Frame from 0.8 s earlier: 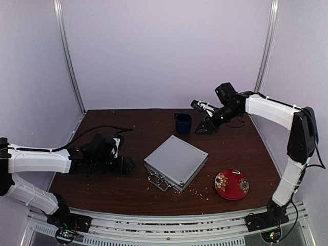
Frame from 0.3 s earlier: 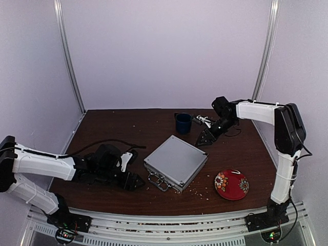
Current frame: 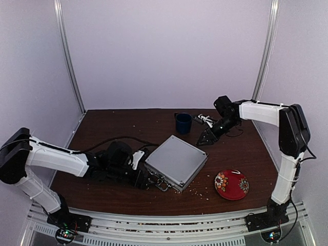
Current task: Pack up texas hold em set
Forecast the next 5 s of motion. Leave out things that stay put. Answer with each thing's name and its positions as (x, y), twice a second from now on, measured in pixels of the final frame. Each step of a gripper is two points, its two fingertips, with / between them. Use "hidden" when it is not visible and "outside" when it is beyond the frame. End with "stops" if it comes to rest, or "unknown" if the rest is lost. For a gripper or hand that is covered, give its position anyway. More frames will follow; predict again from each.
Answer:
robot's left gripper: (145, 177)/(157, 182) (155, 176)/(166, 181) (157, 178)/(168, 182) (158, 180)/(169, 185) (159, 181)/(168, 185) (158, 181)/(167, 185) (158, 180)/(167, 184) (158, 180)/(167, 184) (158, 181)/(167, 185) (156, 180)/(166, 185) (154, 182)/(154, 182)
robot's right gripper: (197, 146)/(200, 142) (189, 157)/(189, 156) (188, 161)/(189, 159) stops

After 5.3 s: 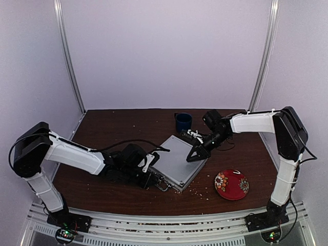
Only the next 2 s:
robot's left gripper: (156, 182)/(156, 182) (159, 181)/(159, 181) (159, 181)/(159, 181) (157, 178)/(157, 178) (138, 150)/(149, 157)
robot's right gripper: (188, 161)/(188, 159) (188, 161)/(188, 159) (187, 161)/(188, 159) (188, 161)/(189, 159) (213, 131)/(218, 126)

